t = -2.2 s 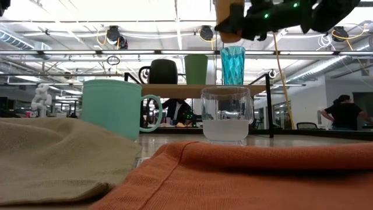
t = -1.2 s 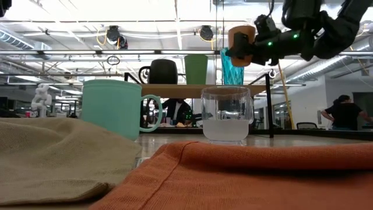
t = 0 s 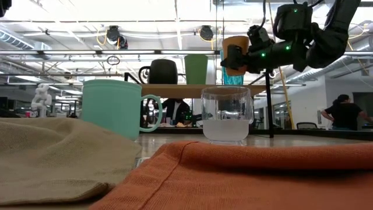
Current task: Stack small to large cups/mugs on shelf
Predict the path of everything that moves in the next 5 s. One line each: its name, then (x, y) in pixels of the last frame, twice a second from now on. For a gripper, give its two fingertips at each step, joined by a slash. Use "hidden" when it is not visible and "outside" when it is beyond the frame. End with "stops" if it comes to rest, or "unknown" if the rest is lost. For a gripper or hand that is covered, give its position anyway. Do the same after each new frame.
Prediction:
orange cup: (235, 55) (244, 51) (240, 51) (233, 50) (233, 53) (233, 56) (233, 58) (233, 59) (233, 61) (233, 63) (233, 65)
robot's right gripper: (222, 64)/(234, 67) (230, 61)/(244, 63) (229, 67)/(243, 69) (219, 60)/(232, 63) (220, 65)/(233, 67) (220, 68)/(234, 70) (221, 68)/(235, 70) stops

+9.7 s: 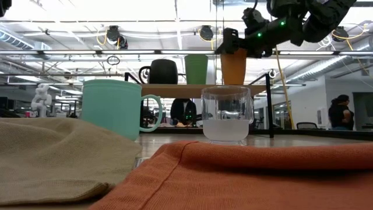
robot's left gripper: outside outside outside outside (93, 5)/outside (104, 13)/outside (108, 45)/(96, 34) (109, 80)/(95, 73) (113, 82)/(99, 74) (111, 98)/(98, 91) (113, 97)/(100, 88)
robot's right gripper: (217, 52)/(235, 55) (214, 38)/(232, 41) outside outside outside outside outside outside outside stops

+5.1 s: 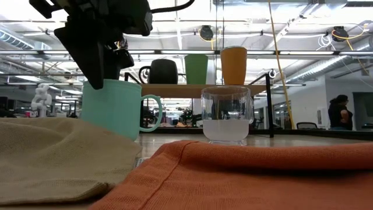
mint green mug: (116, 111) (116, 111) (118, 110) (119, 109) (136, 76) (158, 50) (179, 47) (191, 59) (193, 58) (194, 67) (194, 68)
robot's left gripper: (114, 97)/(100, 88) (114, 96)/(104, 90) (109, 91)/(108, 90) (100, 92)/(99, 92) (110, 57)/(110, 57) (147, 34)/(147, 34) (171, 38)/(171, 38) (183, 46)/(183, 46) (185, 47)/(185, 47) (187, 55)/(187, 55) (187, 57)/(187, 57)

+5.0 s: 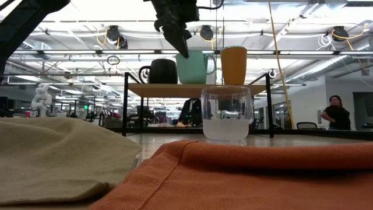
robot's left gripper: (187, 57)/(187, 57) (190, 56)/(189, 56) (189, 57)/(188, 57) (189, 55)/(188, 54) (188, 52)/(186, 50) outside outside (52, 4)/outside outside (60, 12)/(50, 4) (73, 36)/(67, 30)
robot's right gripper: outside outside outside outside outside outside outside outside outside outside (234, 13)/(233, 24)

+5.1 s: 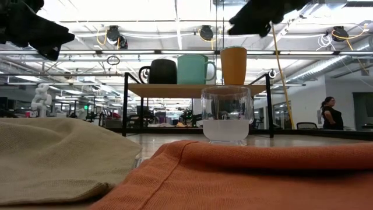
clear mug with frosted bottom: (227, 116) (227, 116) (227, 116) (227, 116) (227, 116) (226, 114) (226, 109) (189, 59) (162, 35) (142, 25) (138, 23)
robot's left gripper: (73, 37)/(67, 31) (73, 41)/(67, 35) (73, 41)/(67, 36) (72, 43)/(67, 38) (72, 44)/(66, 38) (72, 45)/(66, 39) (71, 47)/(66, 41) (71, 47)/(66, 41) (70, 51)/(65, 45) stops
robot's right gripper: (230, 22)/(229, 32) (214, 42)/(208, 56) (223, 70)/(217, 81) (220, 94)/(216, 102) (217, 97)/(214, 105) (216, 97)/(212, 106) (214, 102)/(214, 102) (183, 59)/(183, 59) (165, 27)/(165, 27) (145, 18)/(145, 18) (142, 23)/(142, 23)

